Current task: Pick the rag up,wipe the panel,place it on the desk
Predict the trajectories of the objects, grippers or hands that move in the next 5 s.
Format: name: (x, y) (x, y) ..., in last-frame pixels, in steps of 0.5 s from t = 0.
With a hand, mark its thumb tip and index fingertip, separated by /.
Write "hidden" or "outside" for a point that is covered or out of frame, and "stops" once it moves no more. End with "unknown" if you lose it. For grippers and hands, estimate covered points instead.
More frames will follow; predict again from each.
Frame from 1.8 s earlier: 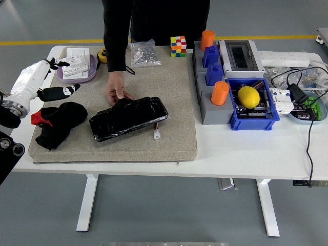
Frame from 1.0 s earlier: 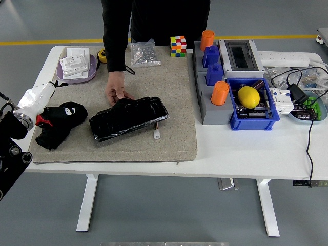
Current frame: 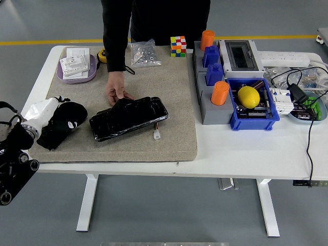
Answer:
black and red rag: (60, 123) (60, 123) (59, 122) (58, 120) (60, 117) (68, 115) (80, 116) (94, 121) (108, 119) (125, 117) (142, 116)
left hand (white and black robot hand): (83, 124)/(70, 100) (78, 124)/(68, 103) (76, 123)/(64, 105) (75, 119)/(63, 101) (77, 114)/(64, 97) (85, 113)/(72, 95) (97, 116)/(85, 96) (111, 122)/(102, 101) (125, 122)/(117, 100) (142, 120)/(135, 97) (158, 119)/(153, 96)

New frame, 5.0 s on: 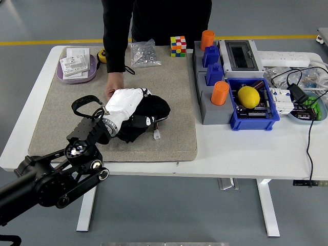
black and red rag: (142, 116) (149, 117) (149, 117) (144, 117) (133, 116) (122, 116) (114, 117) (106, 118) (101, 119) (107, 120) (117, 120)
left hand (white and black robot hand): (158, 119)/(153, 96) (165, 121)/(161, 98) (165, 120)/(161, 98) (160, 121)/(155, 99) (149, 119)/(144, 97) (139, 119)/(133, 96) (130, 120)/(124, 98) (123, 121)/(117, 98) (118, 122)/(111, 99) (123, 123)/(117, 100) (135, 123)/(129, 100)

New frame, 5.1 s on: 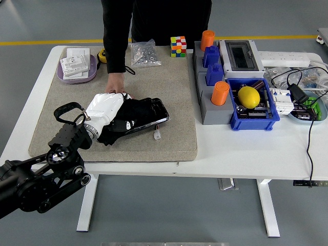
black and red rag: (120, 119) (131, 118) (141, 118) (150, 120) (150, 120) (140, 119) (125, 120) (110, 120) (100, 120) (105, 119) (115, 117)
left hand (white and black robot hand): (138, 123)/(133, 100) (147, 122)/(143, 99) (157, 123)/(153, 100) (167, 125)/(163, 103) (167, 125)/(162, 103) (157, 125)/(152, 102) (143, 124)/(137, 102) (127, 124)/(121, 101) (117, 124)/(111, 101) (122, 123)/(116, 100) (132, 121)/(127, 99)

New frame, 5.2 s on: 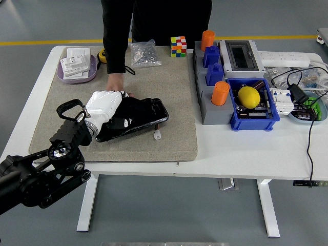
black and red rag: (119, 117) (131, 117) (141, 116) (147, 117) (141, 117) (132, 117) (119, 117) (105, 118) (91, 117) (73, 114) (61, 116)
left hand (white and black robot hand): (135, 121)/(130, 99) (147, 122)/(143, 99) (157, 121)/(154, 99) (163, 122)/(159, 100) (158, 123)/(154, 100) (149, 123)/(144, 100) (136, 121)/(131, 99) (121, 121)/(115, 99) (107, 119)/(99, 97) (89, 115)/(78, 94) (78, 116)/(64, 96)

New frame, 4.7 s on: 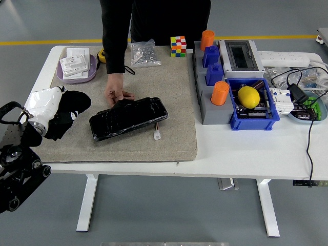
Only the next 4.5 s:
black and red rag: (65, 112) (58, 118) (58, 122) (59, 125) (60, 126) (61, 125) (63, 123) stops
left hand (white and black robot hand): (81, 113)/(69, 93) (75, 117)/(61, 99) (76, 121)/(61, 103) (79, 125)/(63, 105) (81, 125)/(66, 104) (85, 117)/(69, 98) (85, 105)/(67, 88) (85, 89)/(66, 70) (90, 70)/(73, 48) (89, 61)/(76, 44)

